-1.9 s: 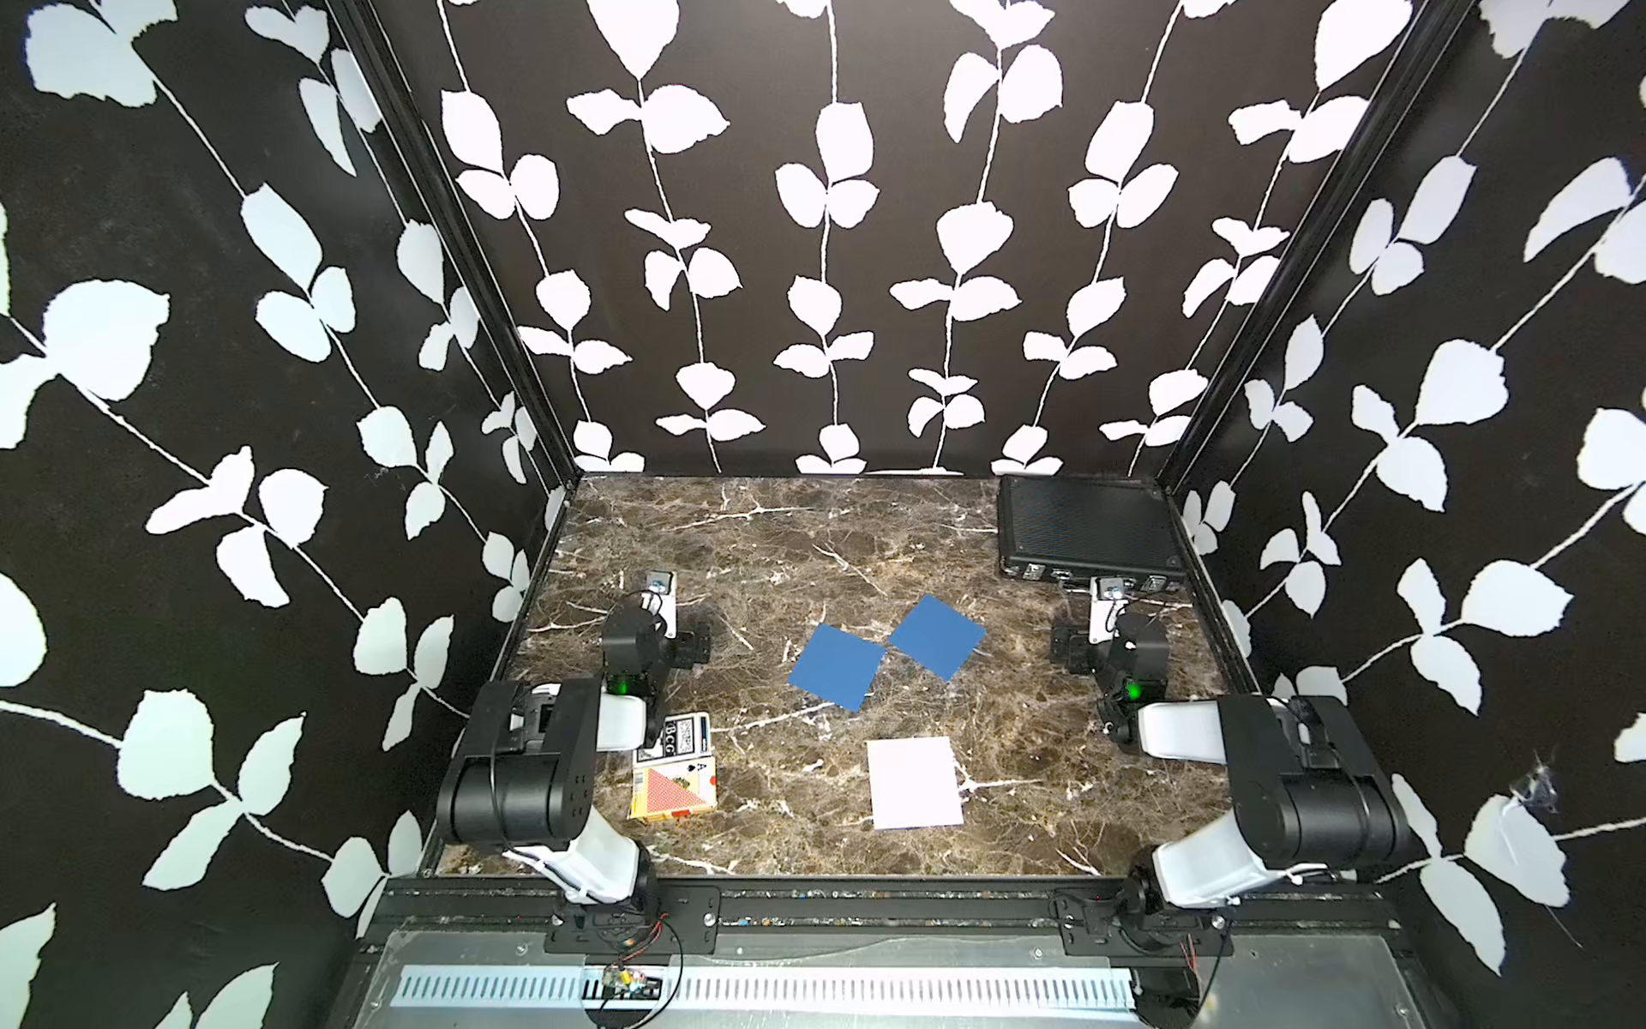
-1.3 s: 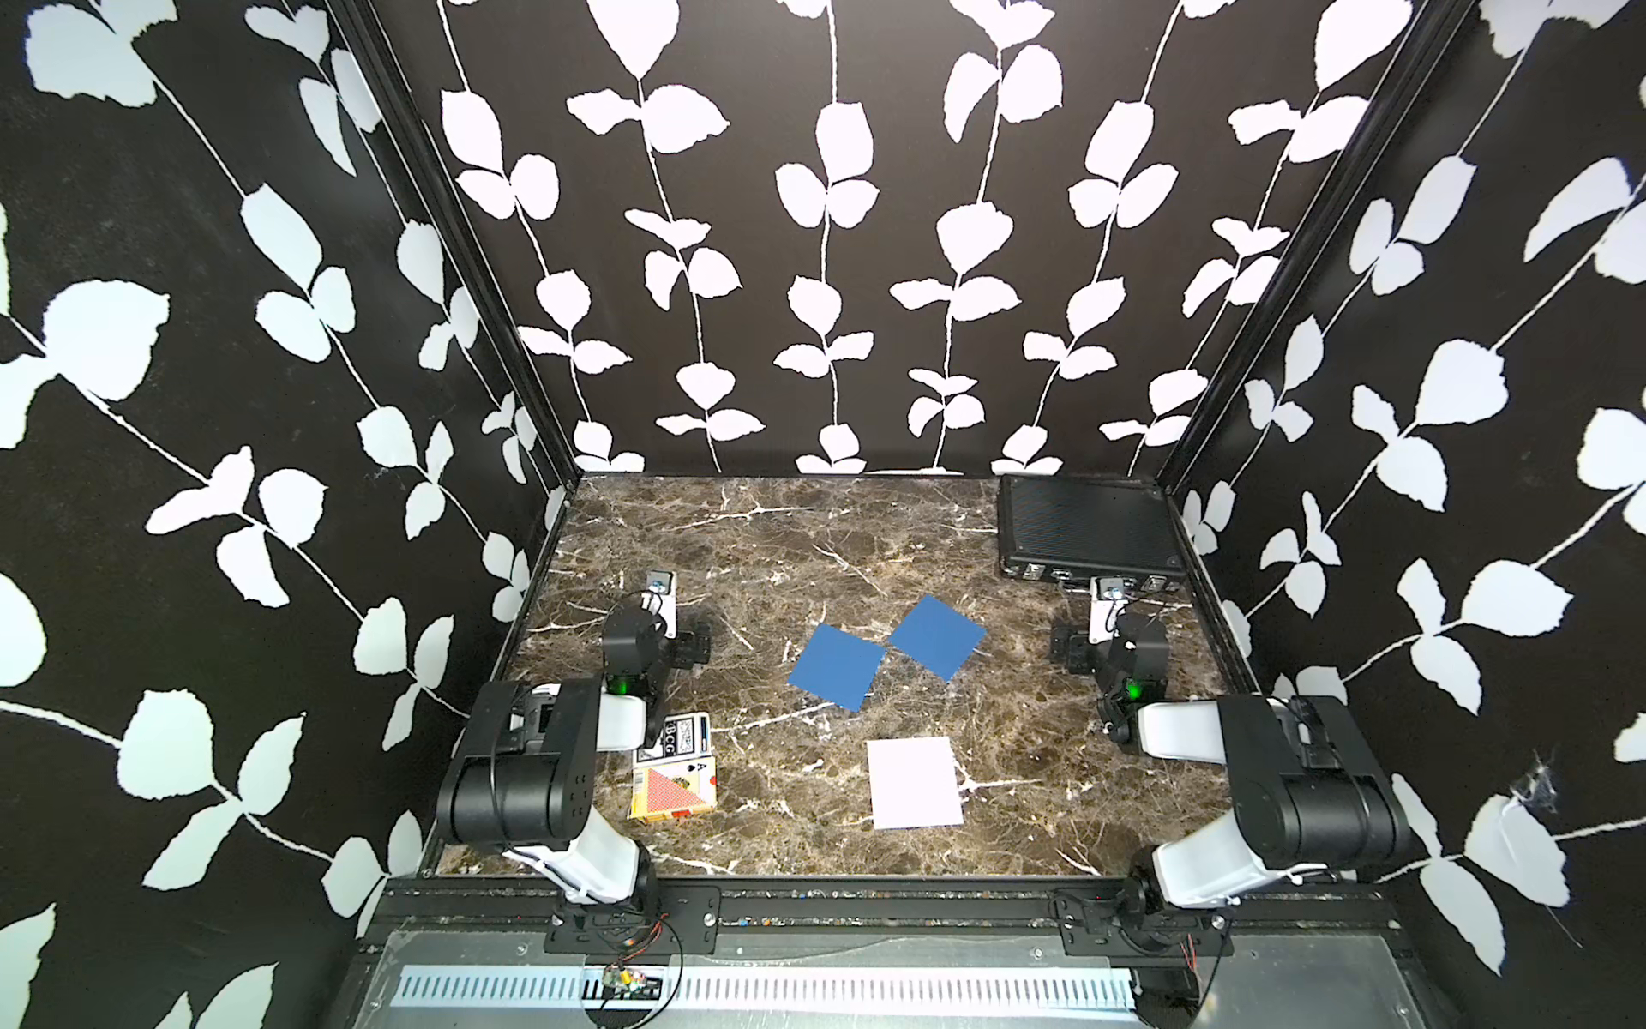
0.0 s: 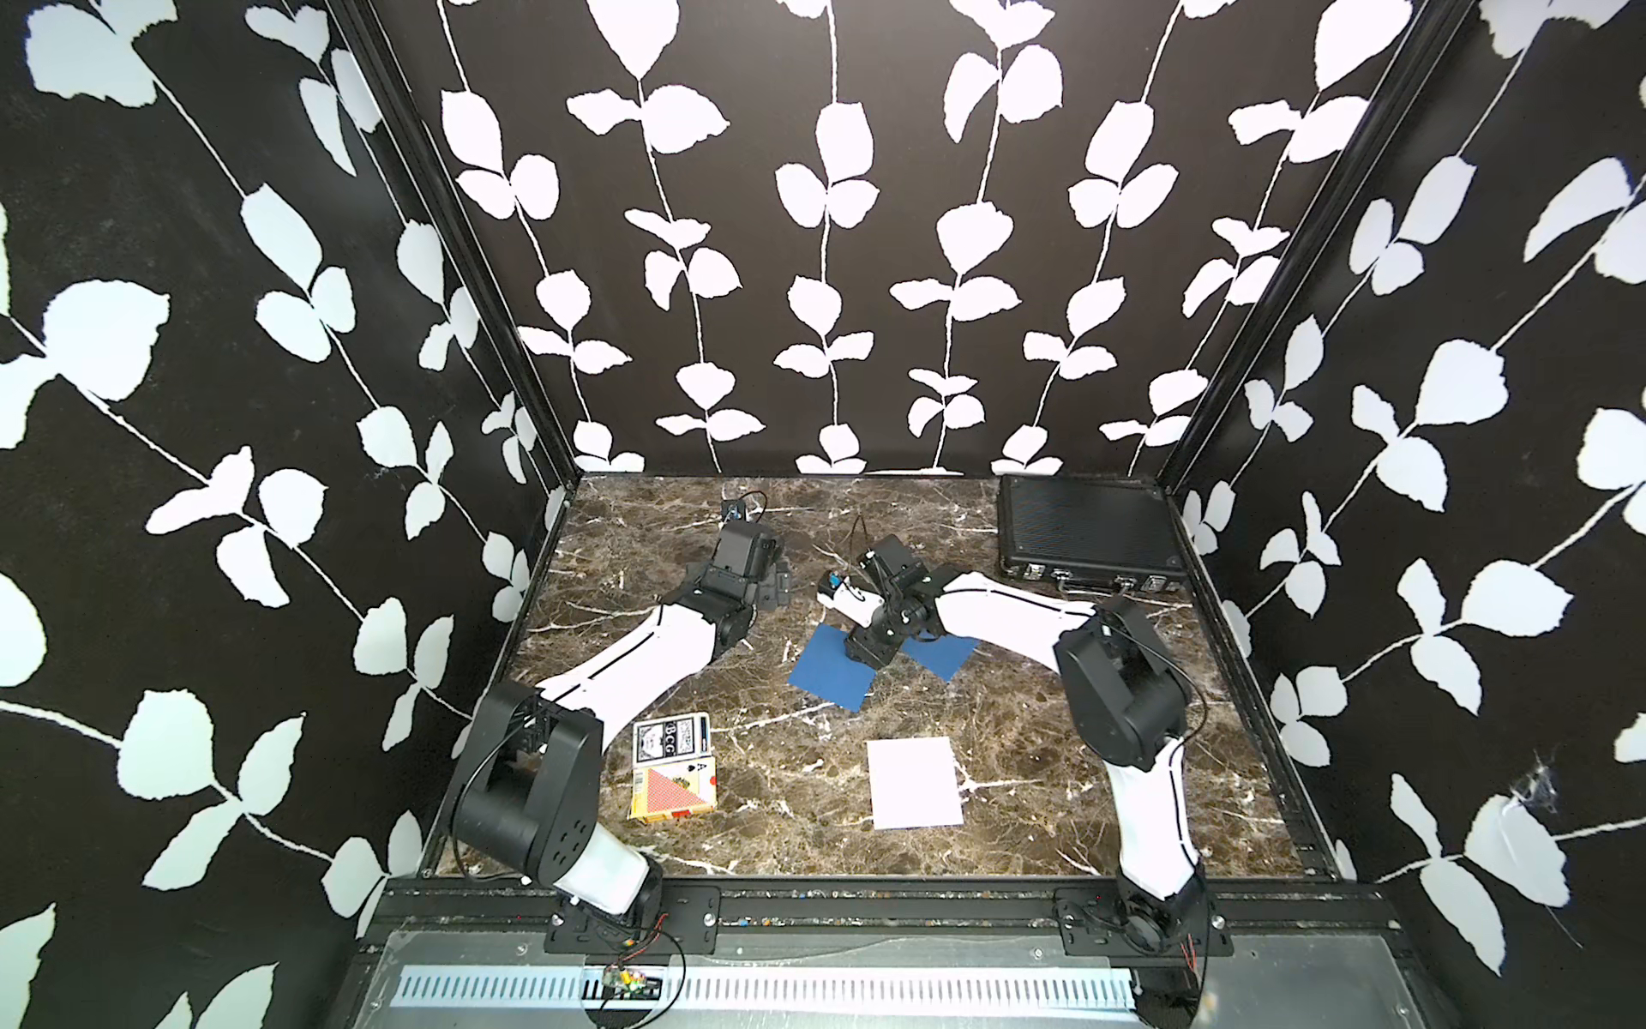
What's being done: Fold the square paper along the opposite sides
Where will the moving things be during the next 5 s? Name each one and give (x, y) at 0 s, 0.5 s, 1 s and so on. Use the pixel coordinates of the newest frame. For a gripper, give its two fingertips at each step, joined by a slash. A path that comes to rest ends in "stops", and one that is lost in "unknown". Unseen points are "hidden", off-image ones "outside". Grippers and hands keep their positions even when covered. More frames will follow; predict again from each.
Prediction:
blue square paper: (836, 666) (835, 647) (828, 621) (815, 625) (802, 629) (800, 630) (800, 632) (802, 633) (805, 630) (808, 626) (812, 616)
robot's left gripper: (714, 571)/(773, 566) (688, 591)/(729, 579) (700, 610)/(740, 595) (720, 625)/(758, 610) (738, 616)/(773, 602) (753, 596)/(793, 583) (766, 617)/(809, 603) (774, 622)/(814, 606) (780, 626)/(811, 612) (787, 630)/(800, 624) (798, 617)/(806, 612)
robot's right gripper: (848, 653)/(864, 631) (860, 629)/(875, 617) (844, 612)/(863, 611) (829, 624)/(848, 625) (818, 636)/(836, 637) (830, 629)/(850, 635) (831, 627)/(851, 633) (819, 635)/(837, 640) (803, 632)/(820, 636) (809, 629)/(828, 633) (847, 578)/(865, 585)

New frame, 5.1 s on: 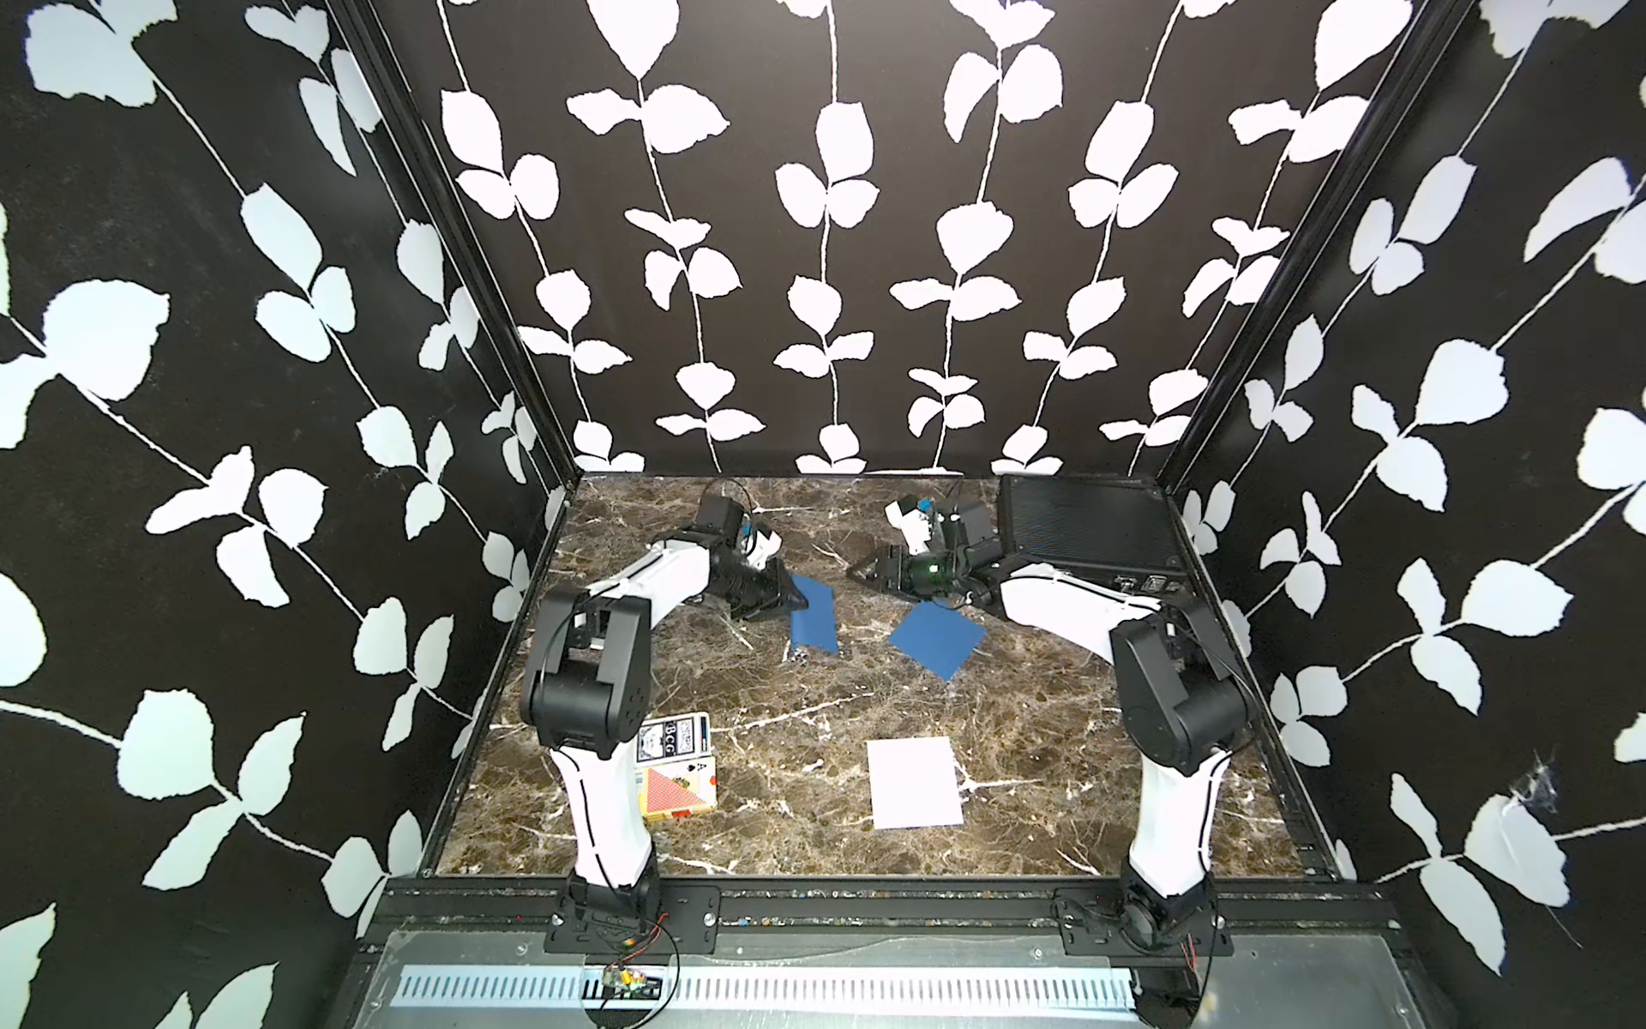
blue square paper: (813, 615) (827, 569) (828, 561) (831, 561) (833, 557) (836, 553) (831, 543) (830, 540) (831, 545) stops
robot's left gripper: (799, 607)/(808, 603) (810, 563)/(817, 558) (816, 557)/(821, 552) (813, 559)/(819, 554) (811, 560)/(817, 555) (789, 555)/(813, 539) (792, 543)/(809, 525) (799, 532)/(804, 527) stops
robot's right gripper: (848, 572)/(865, 579) (855, 552)/(864, 568) (839, 549)/(841, 562) (840, 546)/(841, 552) (841, 538)/(841, 544) (845, 538)/(845, 538) (850, 515)/(850, 515) (858, 525)/(858, 525) (856, 527)/(856, 527) (856, 534)/(857, 536) (854, 540)/(861, 546)

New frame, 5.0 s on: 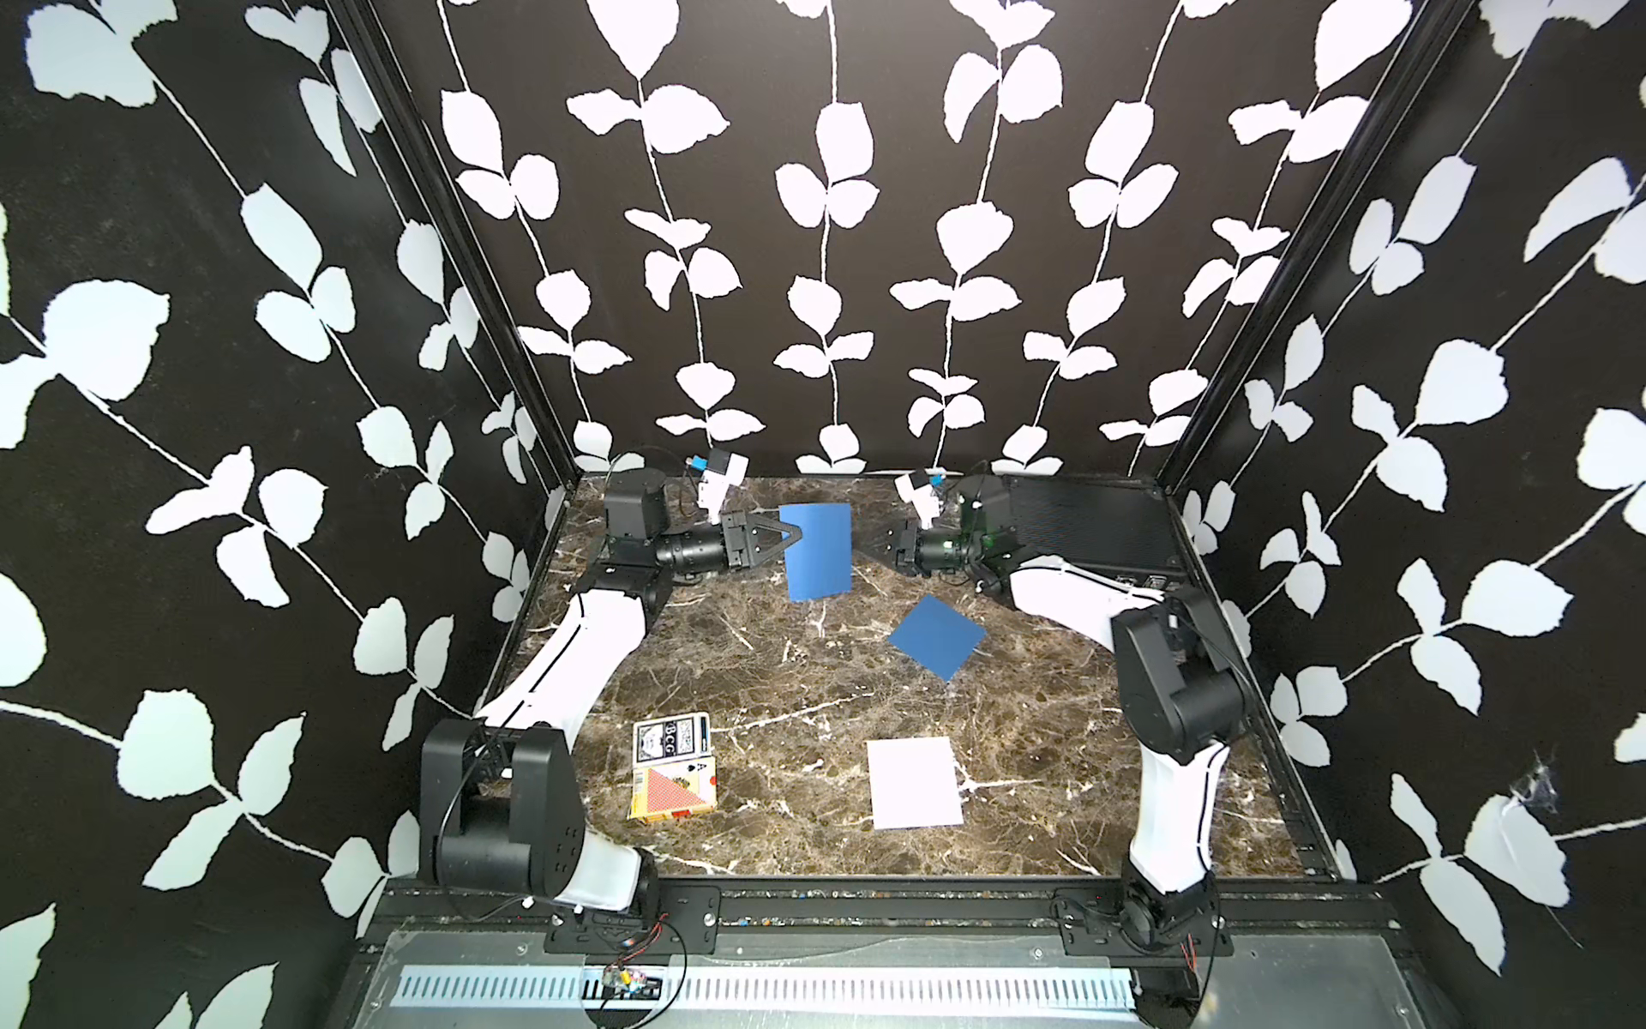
robot's right gripper: (853, 543)/(860, 550) (849, 563)/(853, 574) (871, 543)/(873, 553) (837, 569)/(840, 581) (856, 571)/(865, 586) (864, 564)/(873, 579) (859, 549)/(866, 562) (816, 559)/(822, 568) (808, 546)/(809, 553) stops

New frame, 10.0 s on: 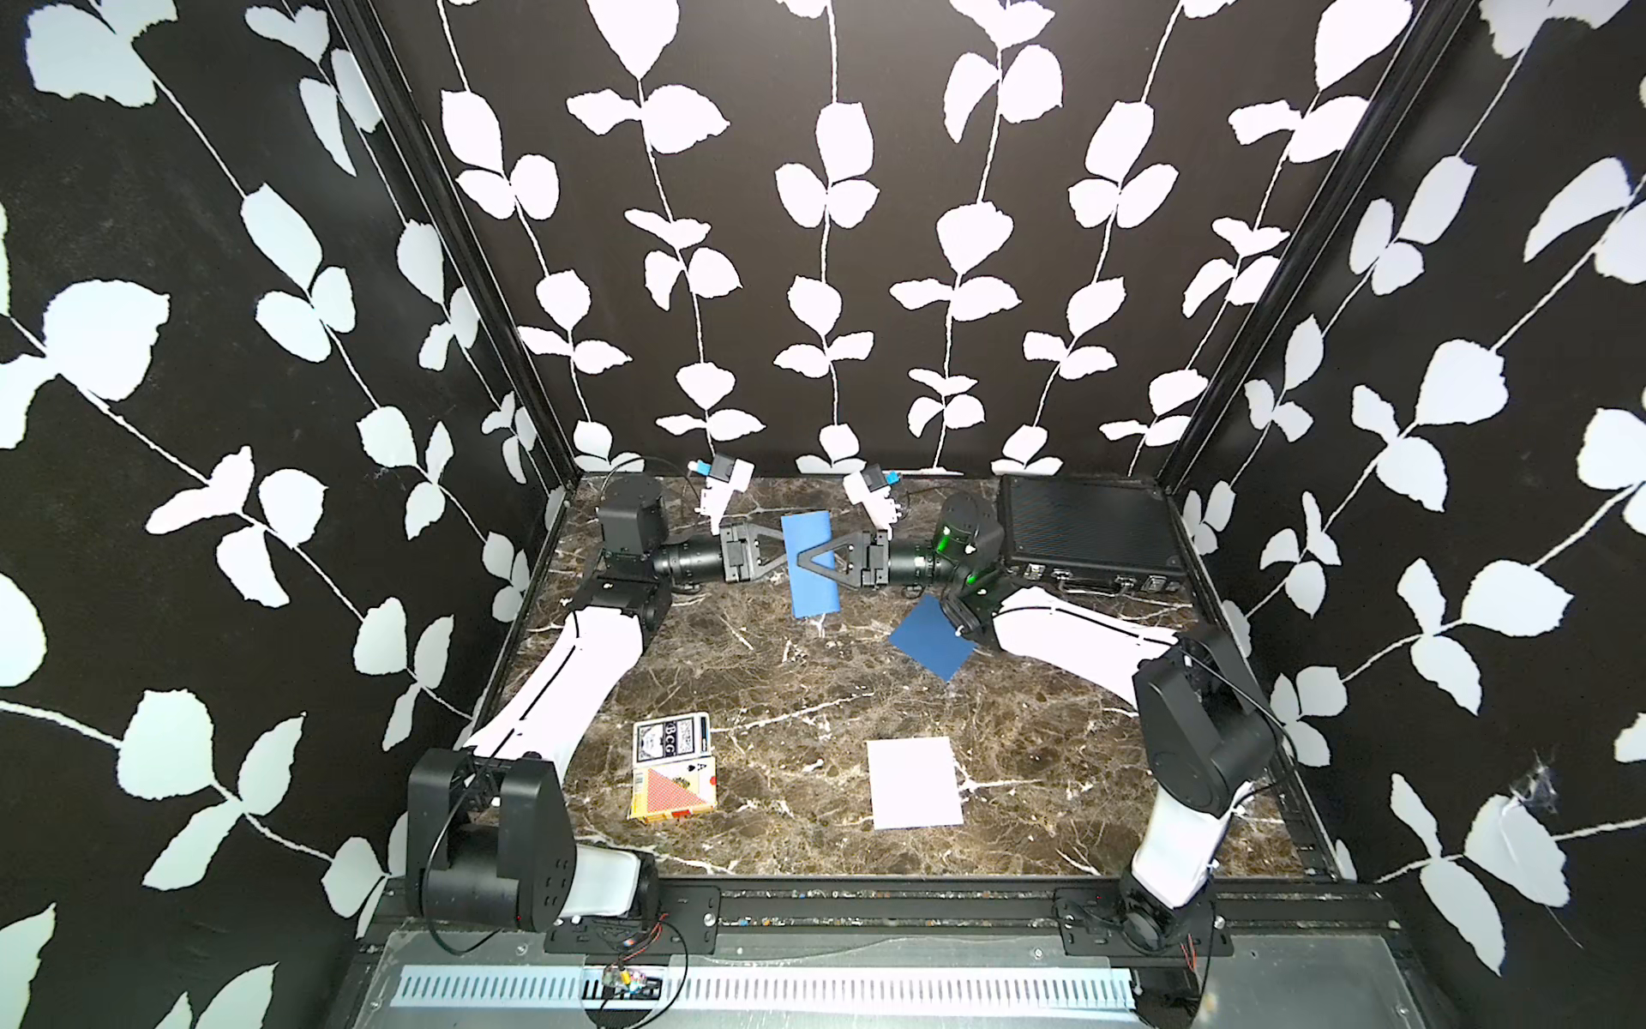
blue square paper: (810, 563) (811, 563) (812, 562) (811, 560) (811, 559) (812, 560) (812, 594) (808, 662) (808, 671) stops
robot's left gripper: (806, 545)/(806, 545) (805, 545)/(805, 545) (785, 541)/(794, 541) (761, 535)/(783, 539) (795, 545)/(803, 545) (800, 542)/(800, 542) (805, 575)/(805, 575) (806, 645)/(806, 645) (808, 652)/(808, 652) stops
robot's right gripper: (800, 558)/(800, 561) (800, 560)/(800, 561) (799, 562)/(799, 562) (799, 558)/(799, 558) (798, 555)/(798, 555) (800, 556)/(800, 557) (863, 582)/(872, 576) (839, 676)/(843, 669) (821, 671)/(824, 666) (809, 681)/(811, 678) (807, 683)/(809, 680)

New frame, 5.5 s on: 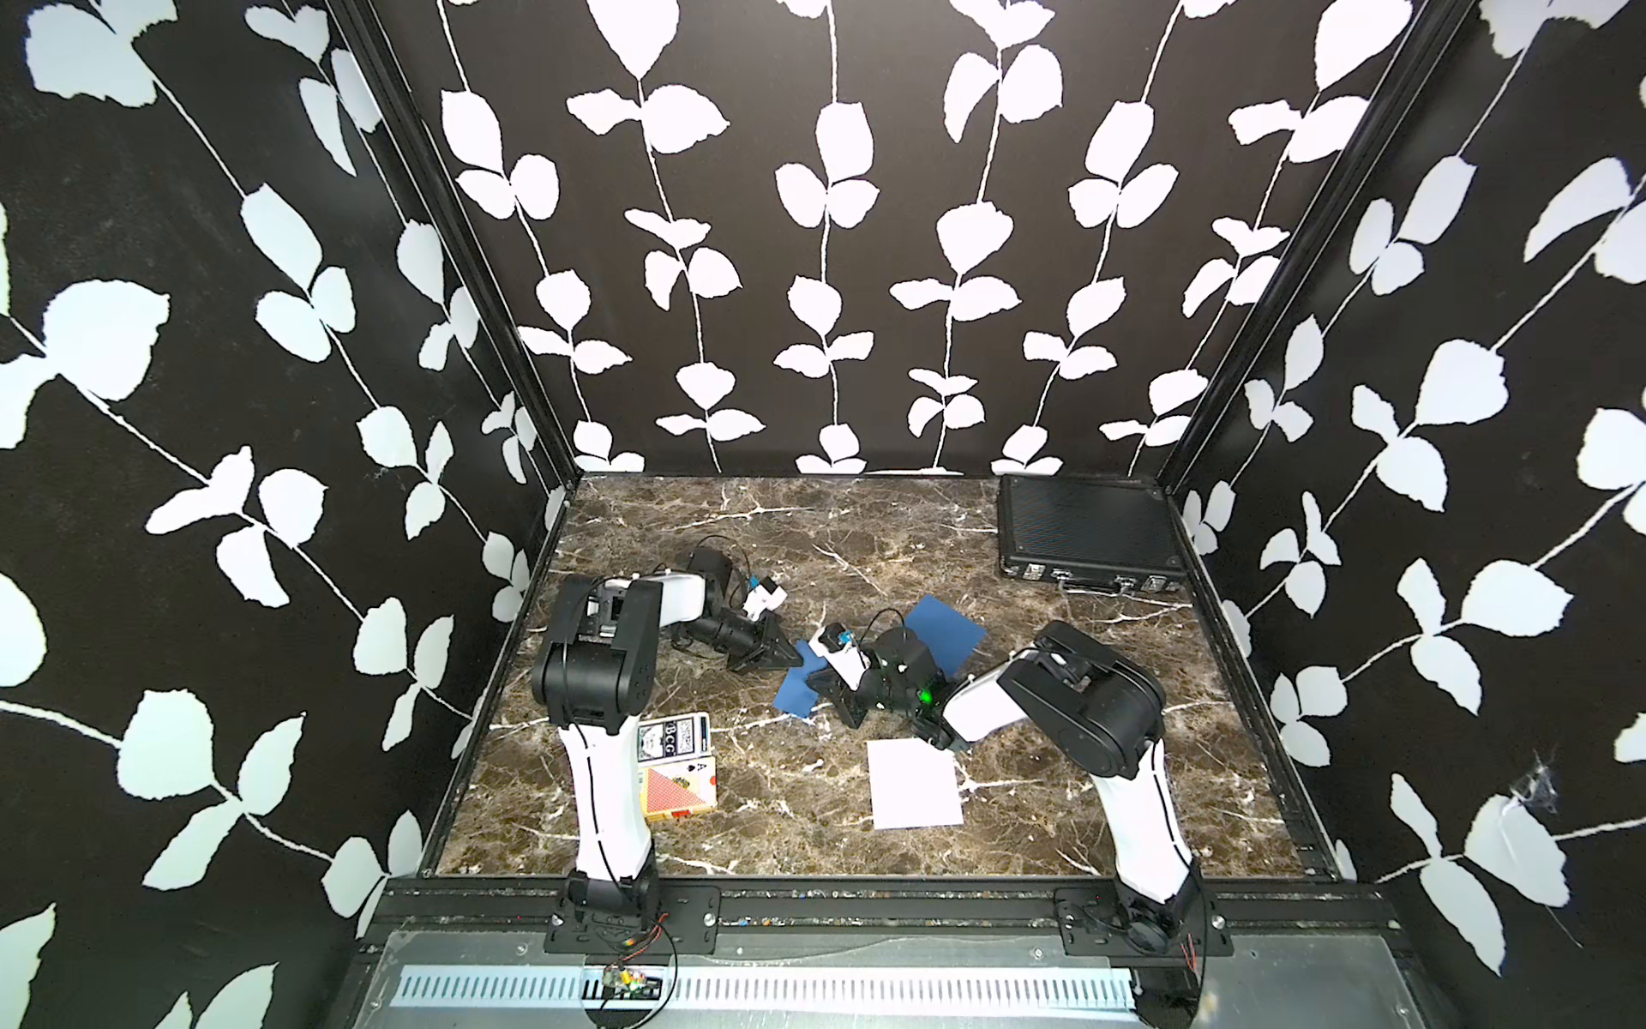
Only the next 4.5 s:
robot's right gripper: (806, 683)/(808, 680) (800, 690)/(800, 689) (802, 701)/(802, 701) (801, 719)/(801, 719) (807, 658)/(809, 655) (791, 661)/(793, 659) (802, 653)/(803, 652) (818, 645)/(820, 643) (799, 638)/(802, 636) (798, 644)/(799, 643)

